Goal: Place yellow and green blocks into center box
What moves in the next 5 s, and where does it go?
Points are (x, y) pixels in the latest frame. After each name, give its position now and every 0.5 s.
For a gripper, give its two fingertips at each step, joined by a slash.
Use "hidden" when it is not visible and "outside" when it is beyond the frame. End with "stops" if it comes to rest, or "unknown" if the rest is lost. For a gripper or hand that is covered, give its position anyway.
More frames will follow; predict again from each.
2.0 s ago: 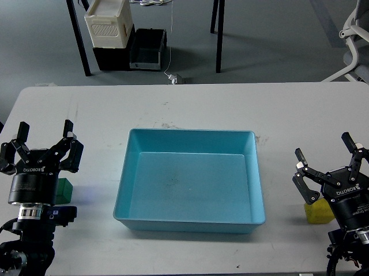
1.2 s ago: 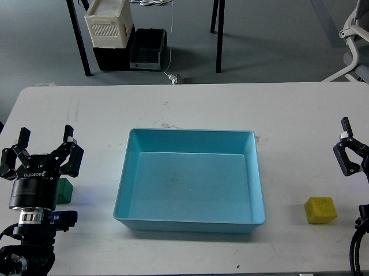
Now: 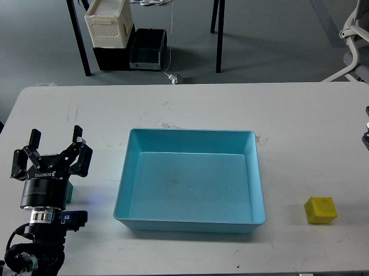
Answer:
yellow block: (321, 210) (321, 210) (321, 210) (321, 210) (321, 210) (320, 210) (319, 210) (302, 198) (271, 177) (239, 158) (201, 186)
robot's left gripper: (41, 129)/(80, 127) (41, 123)/(80, 121) (40, 120)/(80, 119) (43, 120)/(82, 118) (44, 123)/(83, 122) (45, 124)/(83, 122) stops
robot's right gripper: outside outside/(358, 113) (330, 110)/(336, 146) (337, 153)/outside (308, 186)/(342, 192) (310, 193)/(344, 195) (295, 205)/(328, 205) (311, 203)/(311, 203) (308, 168)/(308, 168) (229, 148)/(229, 148) (183, 189)/(214, 176)

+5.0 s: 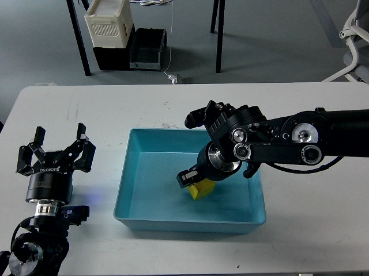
yellow block: (201, 186) (199, 197) stops
robot's left gripper: (46, 126)/(84, 125) (46, 125)/(84, 123) (47, 122)/(85, 121) (45, 121)/(83, 120) (54, 120)/(92, 119) (59, 120)/(96, 120) (53, 120)/(91, 121) (32, 126)/(69, 123) (12, 132)/(48, 123) outside/(27, 113) outside
robot's right gripper: (183, 189)/(213, 176) (189, 165)/(221, 159) (252, 39)/(280, 61) outside/(308, 13) outside/(308, 8) outside outside outside/(362, 127) outside/(360, 134) outside/(326, 141) (346, 129)/(303, 142)

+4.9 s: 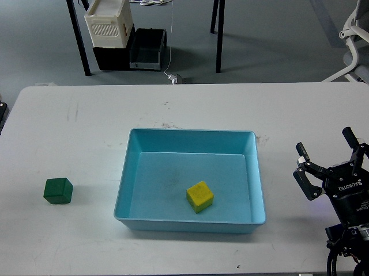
green block: (58, 191) (58, 191) (58, 191) (58, 191) (58, 191) (58, 191) (58, 191) (58, 191) (58, 191) (58, 191) (70, 190)
robot's left gripper: outside outside/(9, 44) (39, 29)/(60, 71) (118, 67)/(104, 96) (116, 104)/(85, 112) (74, 133)/(41, 136) (63, 166)/(31, 173) (69, 171)/(38, 178) (67, 176)/(36, 183) (71, 181)/(41, 188) (76, 185)/(68, 186)
robot's right gripper: (346, 129)/(303, 142) (339, 129)/(296, 143) (338, 130)/(295, 144) (340, 133)/(298, 146) (344, 135)/(301, 148) (350, 136)/(307, 149) (348, 138)/(305, 151) (350, 138)/(307, 151) stops

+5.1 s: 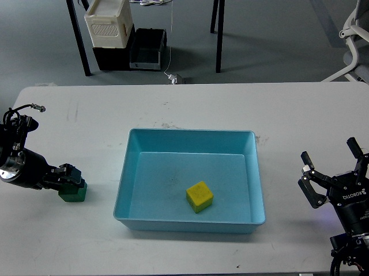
green block: (73, 190) (103, 139) (186, 145) (206, 171) (220, 190) (235, 210) stops
robot's left gripper: (74, 185)/(71, 185) (101, 135)/(101, 135) (184, 134)/(183, 134) (219, 181)/(214, 178) (228, 188)/(205, 171) (261, 96)/(232, 99) outside outside outside/(21, 17) outside/(6, 102) (19, 137)/(62, 137)
robot's right gripper: (351, 139)/(308, 151) (350, 138)/(307, 151) (351, 139)/(307, 152) (353, 140)/(310, 152) (358, 140)/(314, 151) (350, 139)/(307, 153) (349, 139)/(306, 152) (362, 135)/(318, 147) outside/(325, 143) outside/(332, 140) outside/(327, 143)

